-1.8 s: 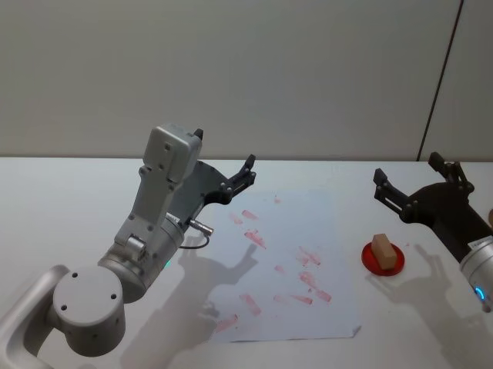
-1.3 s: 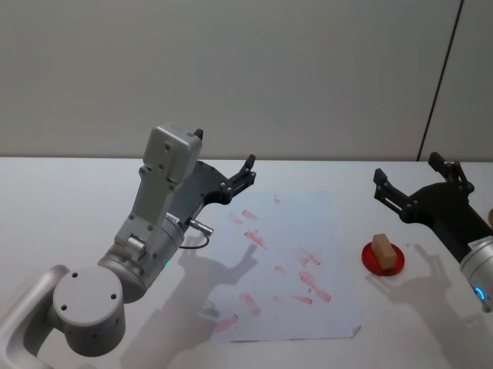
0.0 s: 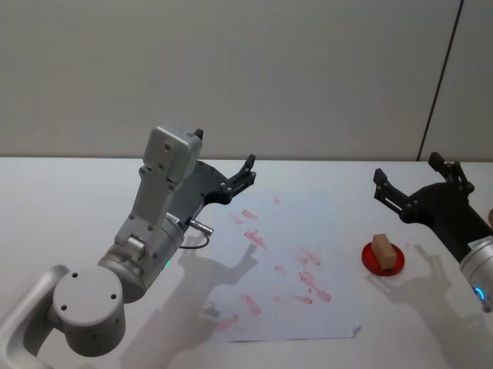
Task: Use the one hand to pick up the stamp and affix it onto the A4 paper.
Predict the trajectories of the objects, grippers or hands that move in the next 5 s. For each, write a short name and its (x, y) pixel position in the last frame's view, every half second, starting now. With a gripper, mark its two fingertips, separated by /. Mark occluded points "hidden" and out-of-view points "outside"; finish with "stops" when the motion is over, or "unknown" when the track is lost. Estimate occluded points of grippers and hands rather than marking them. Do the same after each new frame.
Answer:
robot's right gripper: (377, 177)/(428, 161) (377, 177)/(428, 161) (377, 177)/(428, 161) (377, 177)/(428, 161) (377, 177)/(428, 161) (377, 177)/(428, 161) (376, 178)/(427, 162) (380, 204)/(429, 187) (382, 244)/(429, 224) (368, 276)/(413, 255) (359, 262)/(404, 242)

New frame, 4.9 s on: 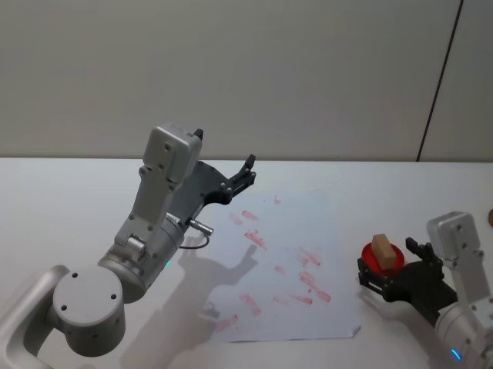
robot's right gripper: (360, 265)/(404, 245) (360, 255)/(405, 236) (360, 259)/(405, 241) (355, 243)/(399, 226) (351, 240)/(394, 224) (351, 242)/(394, 226) (353, 248)/(396, 232) (350, 254)/(392, 238) (357, 252)/(382, 243) (365, 250)/(375, 247) (363, 246)/(373, 242)

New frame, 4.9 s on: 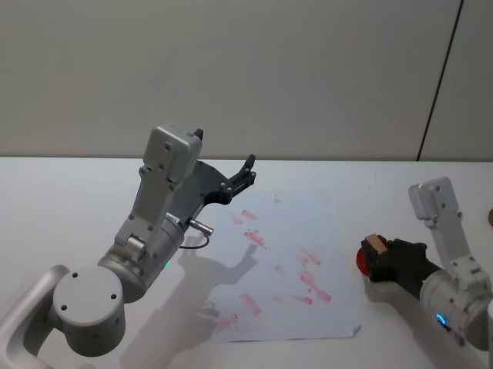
wooden block stamp: (377, 251) (358, 224) (325, 220) (298, 243) (289, 259) (287, 253) (299, 227) (328, 221) (350, 228) (362, 236) (369, 243)
robot's right gripper: (364, 248)/(374, 244) (347, 217)/(356, 212) (307, 208)/(315, 202) (285, 248)/(292, 241) (278, 264)/(284, 257) (273, 261)/(279, 253) (280, 225)/(288, 218) (312, 217)/(320, 210) (347, 229)/(355, 223) (349, 236)/(357, 230) (359, 244)/(367, 238)

